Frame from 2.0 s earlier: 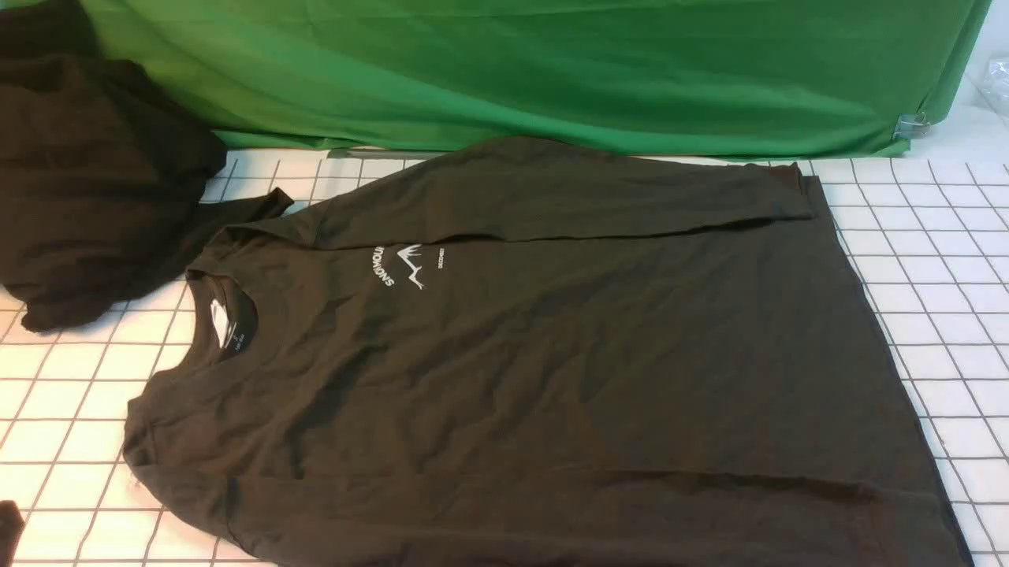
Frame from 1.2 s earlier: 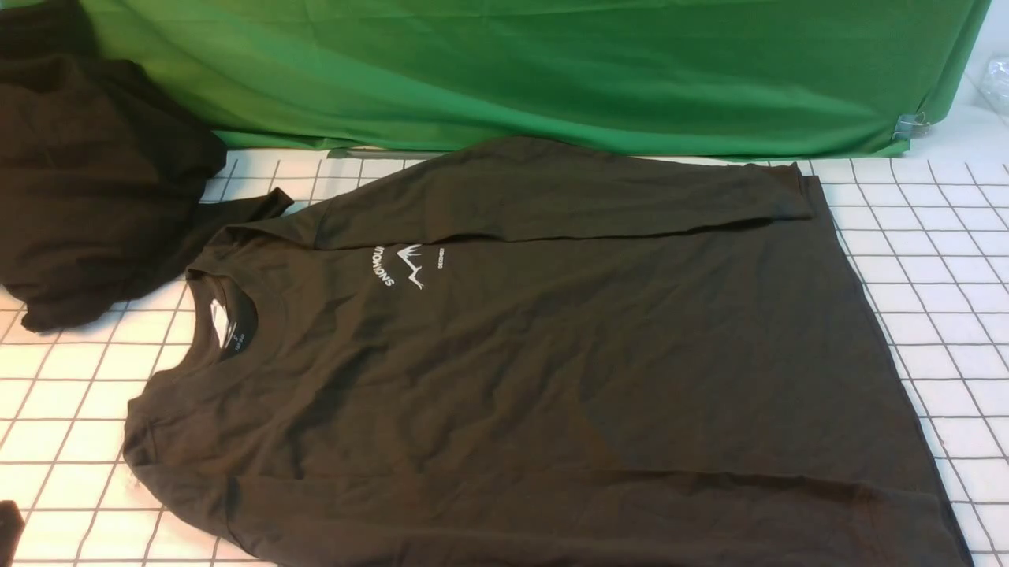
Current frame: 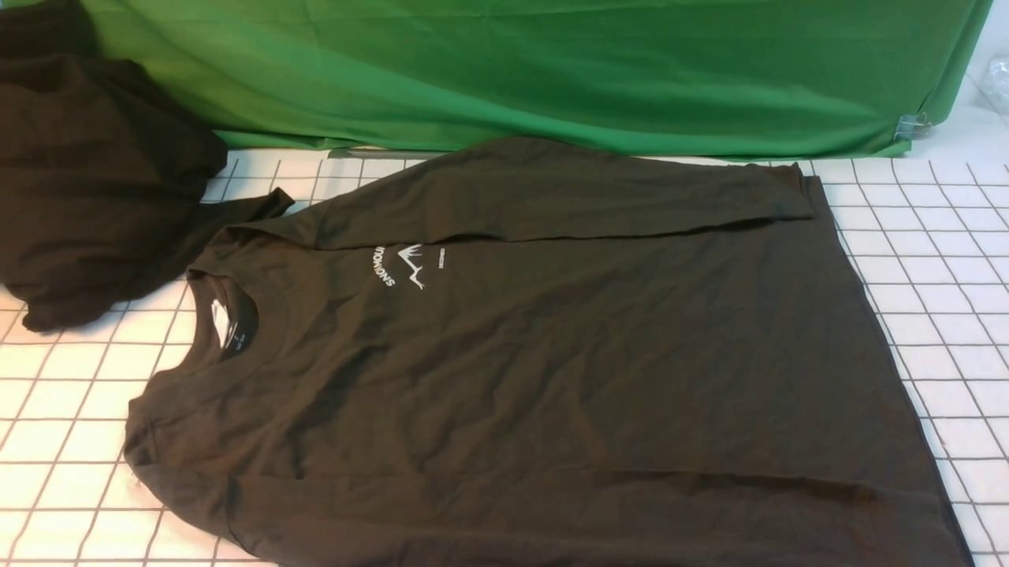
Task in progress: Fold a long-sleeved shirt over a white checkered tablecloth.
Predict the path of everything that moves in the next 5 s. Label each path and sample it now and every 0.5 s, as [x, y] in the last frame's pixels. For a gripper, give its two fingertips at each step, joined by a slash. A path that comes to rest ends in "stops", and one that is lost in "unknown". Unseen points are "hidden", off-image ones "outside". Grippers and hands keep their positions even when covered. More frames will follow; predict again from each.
black long-sleeved shirt: [564, 375] [564, 375] [564, 375] [564, 375] [564, 375] [564, 375] [577, 369] [593, 358] [601, 353] stops
robot's left gripper: outside [111, 409]/[113, 409] [130, 433]/[131, 433] [132, 425]/[134, 424] [133, 410]/[135, 410] [134, 404]/[135, 404] [133, 403]/[134, 403] [130, 409]/[132, 409] [129, 405]/[130, 404] [128, 406]/[130, 406] [123, 424]/[125, 424]
robot's right gripper: outside outside [920, 420]/[931, 415] [845, 494]/[887, 452] [842, 525]/[874, 488] [858, 440]/[860, 438] [798, 266]/[801, 264] [756, 155]/[804, 129] [800, 179]/[814, 172] [826, 159]/[827, 158] [791, 191]/[828, 188]

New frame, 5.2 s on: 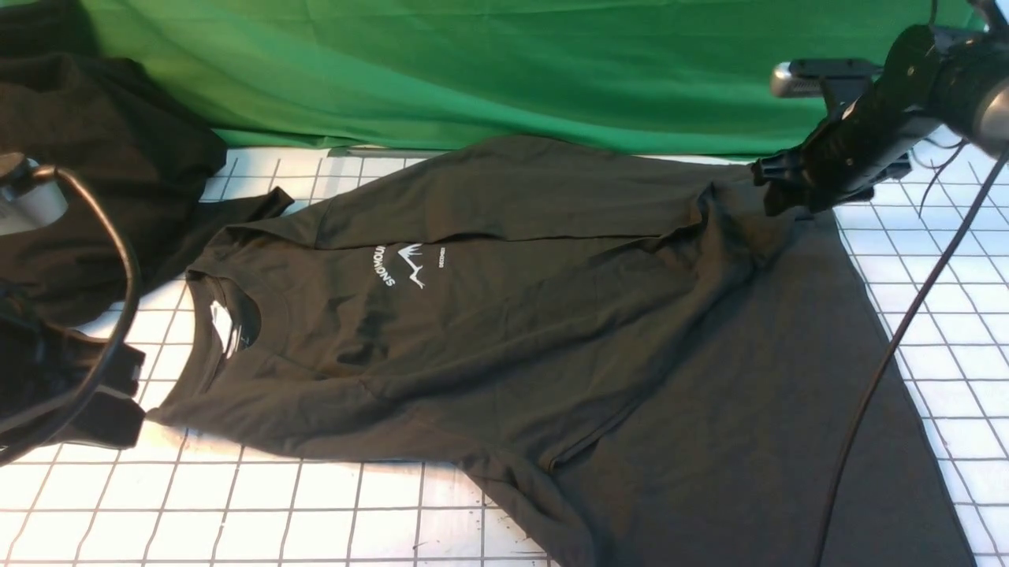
robot's left gripper: [123, 424]/[124, 424] [116, 419]/[117, 419] [114, 417]/[115, 417] [106, 429]/[107, 429] [99, 426]/[101, 426] [104, 420]/[105, 420] [104, 417]/[106, 417] [102, 414]/[103, 413] [102, 410]/[104, 410] [89, 420]/[90, 420] [88, 419]/[89, 419]
robot's right gripper: [768, 203]/[805, 202] [761, 235]/[784, 236] [800, 223]/[804, 222] [865, 292]/[871, 291] [869, 264]/[931, 249] [801, 153]/[854, 144] [762, 194]/[808, 191] [809, 162]/[810, 162] [817, 139]/[839, 135] [764, 195]/[806, 191] [795, 197]/[796, 197]

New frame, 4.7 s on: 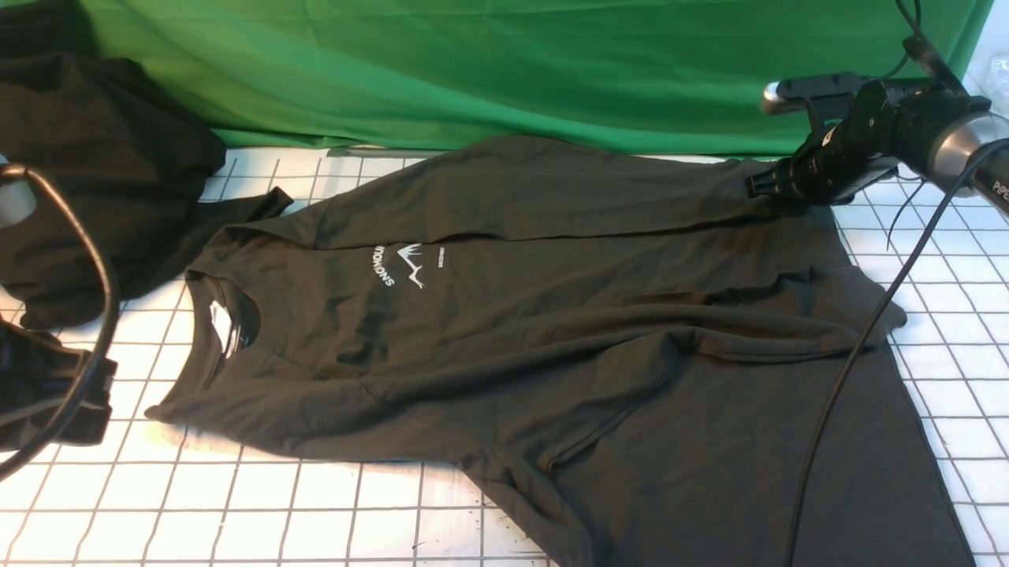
black long-sleeved shirt: [601, 353] [601, 355] [601, 358] [602, 361] [602, 365] [602, 365] [602, 365] [589, 369] [571, 371] [564, 374] [561, 376]
robot's left gripper: [88, 420]/[90, 420] [88, 419]/[89, 419] [89, 413]/[90, 413] [85, 416]/[87, 416] [104, 394]/[106, 394] [177, 411]/[178, 411] [181, 373]/[241, 390] [207, 428]/[251, 440] [160, 401]/[167, 404] [139, 442]/[146, 445] [150, 425]/[158, 428]
robot's right gripper: [777, 199]/[795, 198] [818, 152]/[819, 151] [857, 173]/[858, 173] [903, 313]/[904, 313] [911, 407]/[973, 395] [967, 301]/outside [955, 300]/[1007, 292] [942, 300]/[995, 293] [927, 371]/[952, 361] outside/[983, 554] outside

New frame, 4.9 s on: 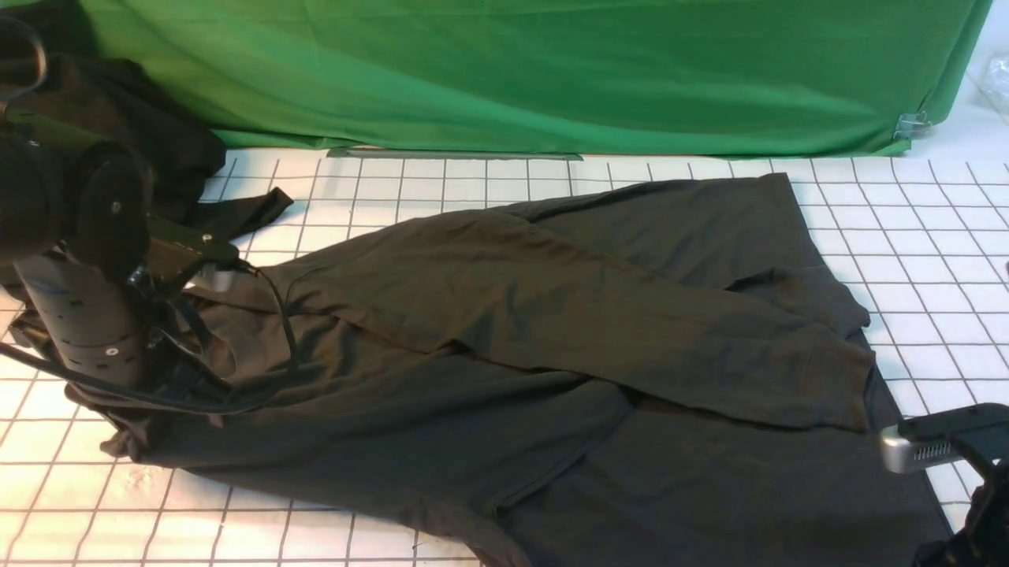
black long-sleeved shirt: [561, 376] [558, 375] [558, 312] [552, 255] [544, 260] [536, 263] [536, 263] [532, 259] stops
robot's left gripper: [148, 426]/[155, 429] [146, 414]/[153, 416] [160, 285]/[167, 287] [194, 214]/[200, 214] [217, 228]/[225, 227] [127, 167]/[185, 166] [421, 216]/[422, 216] [448, 200]/[449, 200] [395, 129]/[395, 129] [183, 271]/[183, 271] [146, 279]/[195, 267]
robot's right gripper: outside [972, 552]/[976, 551] [944, 283]/[948, 282] [867, 138]/[871, 137] [801, 153]/[819, 152] [829, 110]/[854, 107] [877, 24]/[878, 23] [826, 63]/[828, 62] [805, 66]/[806, 66] [899, 182]/[900, 182] [894, 177]/[896, 176]

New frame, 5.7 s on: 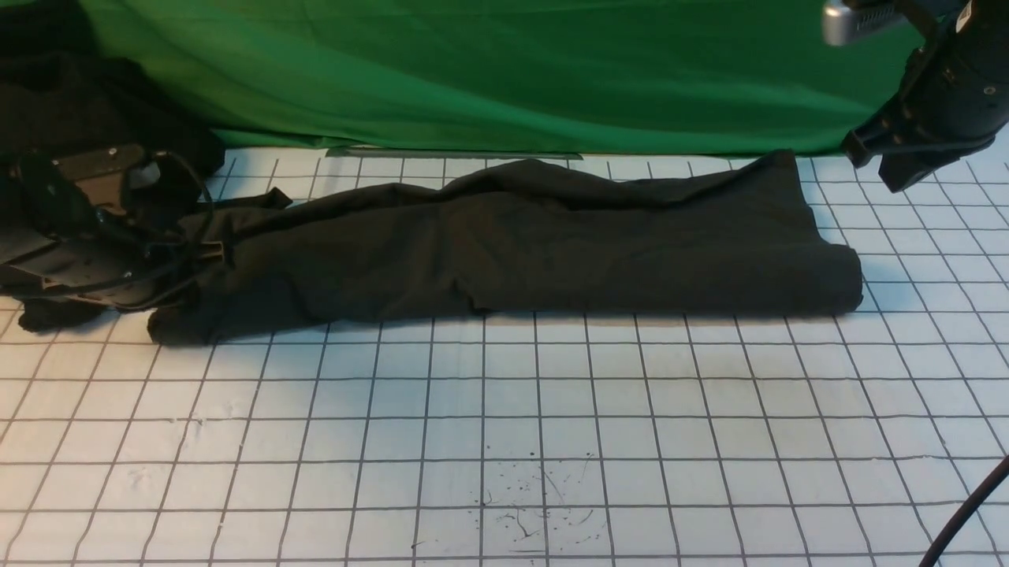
black long-sleeved shirt: [527, 254] [527, 254] [525, 258] [522, 260] [503, 269] [479, 282] [454, 296] [484, 347] [514, 399] [528, 423] [531, 429]
robot's left gripper: [192, 294]/[197, 293] [199, 290]/[202, 289] [164, 331]/[167, 331] [152, 309]/[155, 309] [119, 314]/[123, 314] [44, 370]/[47, 370] [41, 364]/[44, 364] [42, 369]/[46, 369] [45, 403]/[48, 402] [42, 470]/[57, 467] [66, 358]/[119, 354]
robot's right gripper: [892, 174]/[896, 173] [891, 173]/[896, 172] [910, 199]/[929, 195] [824, 268]/[869, 272] [915, 297]/[917, 297] [960, 314]/[974, 314] [798, 245]/[840, 254] [769, 279]/[775, 280] [927, 402]/[930, 403] [937, 475]/[978, 477] [890, 265]/[898, 265]

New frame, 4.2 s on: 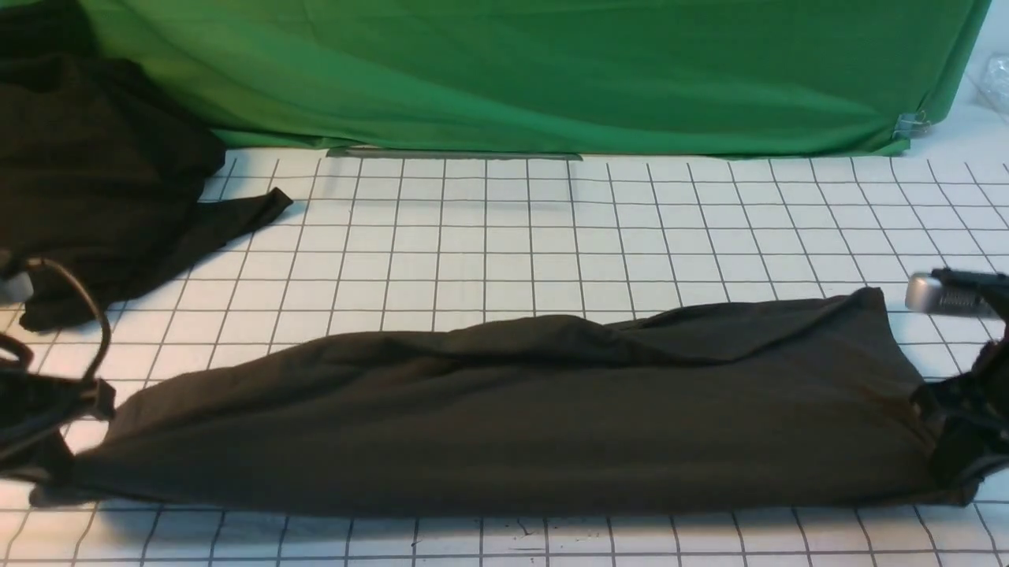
black long-sleeved shirt: [527, 419] [529, 426] [532, 432] [533, 433] [533, 427] [534, 424] [536, 424] [538, 424] [513, 416] [468, 403] [555, 409]
robot's left gripper: [51, 463]/[55, 462] outside/[50, 459] [262, 321]/[267, 321] [346, 429]/[346, 429] [334, 413]/[334, 413] [98, 430]/[98, 430] [88, 457]/[173, 457] [102, 490]/[178, 488] [56, 445]/[65, 446] [99, 205]/[109, 209] [537, 211]/[545, 215]
robot's right gripper: [948, 473]/[952, 473] [948, 424]/[1001, 426] [742, 297]/[743, 297] [611, 408]/[612, 407] [635, 252]/[637, 251] [747, 249]/[750, 248] [764, 285]/[766, 284] [763, 285]/[766, 284] [764, 288]/[766, 287] [767, 292]/[770, 291] [942, 290]/[950, 289]

